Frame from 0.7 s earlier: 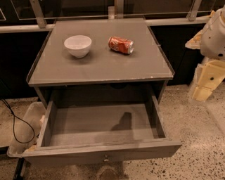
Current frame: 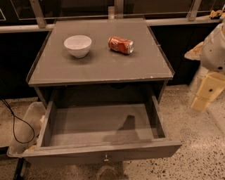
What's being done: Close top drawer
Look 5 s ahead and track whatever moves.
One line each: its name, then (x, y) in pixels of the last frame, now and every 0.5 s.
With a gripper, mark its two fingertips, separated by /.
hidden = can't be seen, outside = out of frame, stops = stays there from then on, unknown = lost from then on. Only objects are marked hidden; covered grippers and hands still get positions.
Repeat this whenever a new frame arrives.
robot gripper with yellow fingers: (185, 56)/(195, 110) (178, 87)/(183, 120) (171, 104)/(174, 124) (163, 114)/(165, 125) (156, 123)/(157, 126) (148, 131)/(149, 135) (143, 142)/(144, 145) (139, 153)/(140, 156) (138, 155)/(139, 160) (137, 157)/(138, 162) (137, 158)/(138, 162)

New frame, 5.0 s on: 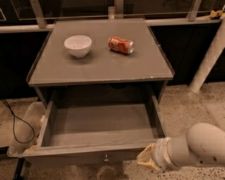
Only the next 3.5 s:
gray wooden drawer: (103, 127) (103, 122) (102, 115) (102, 109) stops
robot gripper with yellow fingers: (137, 158)/(138, 162) (138, 145)/(137, 175) (130, 130)/(129, 159) (121, 118)/(120, 129) (122, 118)/(122, 120) (123, 116)/(123, 118) stops

